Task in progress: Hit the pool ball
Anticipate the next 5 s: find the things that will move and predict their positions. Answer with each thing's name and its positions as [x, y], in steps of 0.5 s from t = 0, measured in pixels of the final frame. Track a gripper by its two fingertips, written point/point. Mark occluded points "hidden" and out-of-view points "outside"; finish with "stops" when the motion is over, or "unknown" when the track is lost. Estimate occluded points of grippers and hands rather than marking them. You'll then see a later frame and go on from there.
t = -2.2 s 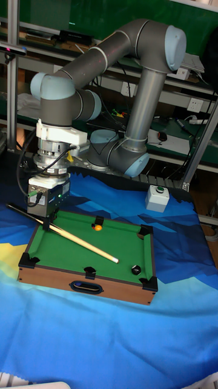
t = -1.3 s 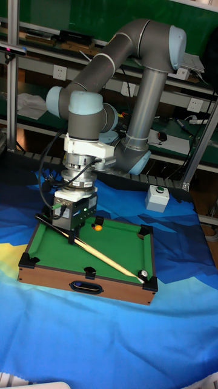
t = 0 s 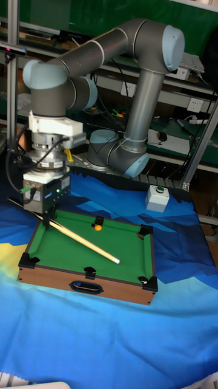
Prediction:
wooden cue stick: [63, 230] [63, 224] [64, 218] [69, 221] [74, 225] [79, 229] [80, 238] [77, 245] [73, 245] [69, 244] [70, 241]
robot gripper: [46, 225]/[52, 221] [46, 220]/[52, 215] [47, 215]/[53, 210] [55, 220]/[59, 215] [62, 225]/[65, 220] [64, 228]/[68, 223] [59, 230]/[67, 226] [58, 232]/[66, 228] [57, 229]/[66, 227] [57, 227]/[66, 226] [58, 224]/[67, 222]

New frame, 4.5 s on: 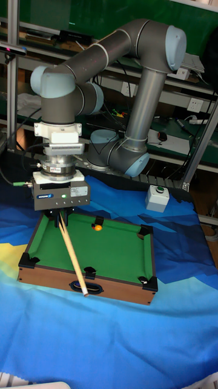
wooden cue stick: [69, 244] [70, 241] [71, 239] [70, 241] [69, 243] stops
robot gripper: [57, 227]/[66, 226] [58, 224]/[67, 222] [59, 221]/[68, 220] [58, 224]/[69, 222] [57, 227]/[69, 224] [55, 228]/[70, 224] [52, 222]/[71, 219] [49, 216]/[72, 213] [49, 212]/[73, 209] [60, 208]/[76, 208] [69, 204]/[77, 206]

